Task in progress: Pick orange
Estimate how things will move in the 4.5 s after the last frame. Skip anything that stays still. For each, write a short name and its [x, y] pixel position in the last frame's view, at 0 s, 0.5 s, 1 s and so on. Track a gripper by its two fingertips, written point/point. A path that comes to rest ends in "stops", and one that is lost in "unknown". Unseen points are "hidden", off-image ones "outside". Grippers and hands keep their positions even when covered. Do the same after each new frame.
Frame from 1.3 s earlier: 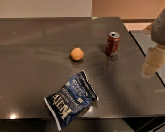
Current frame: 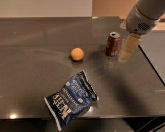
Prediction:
orange: [77, 54] [77, 54] [77, 54] [77, 54] [77, 54] [77, 54] [77, 54] [77, 55] [78, 51] [78, 45]
robot gripper: [122, 61]/[121, 26] [110, 59]/[110, 27] [98, 56]/[98, 27] [90, 61]/[89, 33] [84, 64]/[84, 37] [80, 65]/[80, 41] [77, 64]/[78, 45] [76, 61]/[77, 49] [78, 57]/[78, 46] [79, 51]/[79, 40]

